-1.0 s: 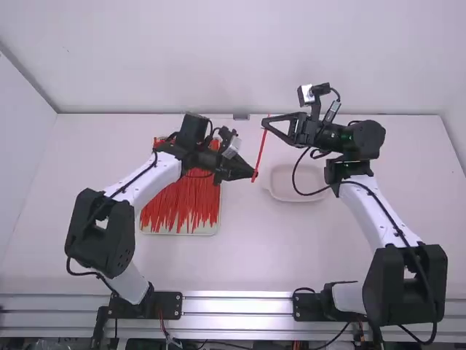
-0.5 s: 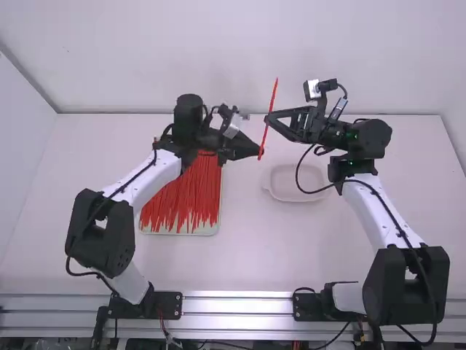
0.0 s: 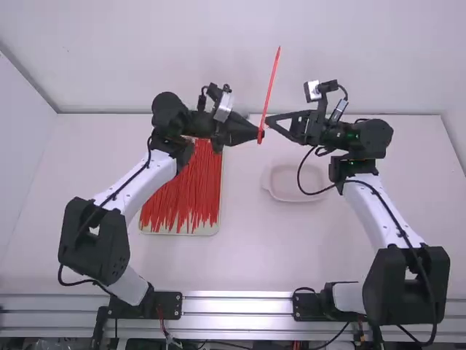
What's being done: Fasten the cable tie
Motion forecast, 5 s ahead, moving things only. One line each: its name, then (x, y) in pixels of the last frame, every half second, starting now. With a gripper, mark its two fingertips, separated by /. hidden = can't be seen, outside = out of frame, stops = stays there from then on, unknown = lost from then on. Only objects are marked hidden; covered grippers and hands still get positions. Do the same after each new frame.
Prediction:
red cable tie: (269, 98) (269, 101) (268, 105) (288, 102) (307, 119) (305, 132) (298, 148) (288, 161) (290, 174) (291, 179) (292, 179)
robot's left gripper: (263, 133)/(263, 133) (264, 135)/(264, 135) (267, 125)/(264, 142) (241, 118)/(245, 133) (230, 124)/(233, 134) (228, 144)/(233, 150) (220, 145)/(232, 152) (217, 142)/(231, 149) (216, 141)/(230, 148) (208, 149)/(225, 152) (200, 140)/(219, 146)
robot's right gripper: (270, 122)/(266, 120) (263, 120)/(261, 120) (261, 123)/(261, 123) (279, 125)/(279, 125) (300, 128)/(300, 128) (299, 143)/(299, 143) (294, 160)/(294, 160) (285, 170)/(285, 170) (279, 173)/(298, 176) (285, 179)/(310, 186) (293, 175)/(320, 180)

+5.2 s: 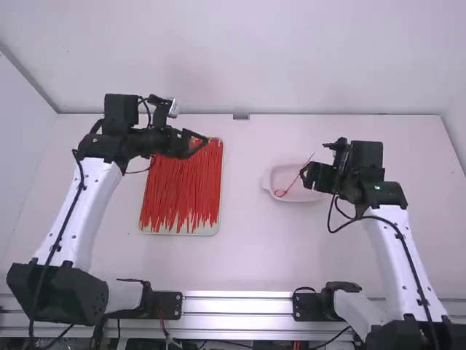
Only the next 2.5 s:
robot's left gripper: (188, 136)/(207, 141) (172, 134)/(191, 140) (150, 139)/(161, 141) (141, 170)/(141, 170) (146, 189)/(146, 189) (149, 199)/(149, 199)
robot's right gripper: (300, 172)/(326, 176) (317, 176)/(339, 176) (331, 181)/(341, 181) (331, 200)/(331, 200) stops

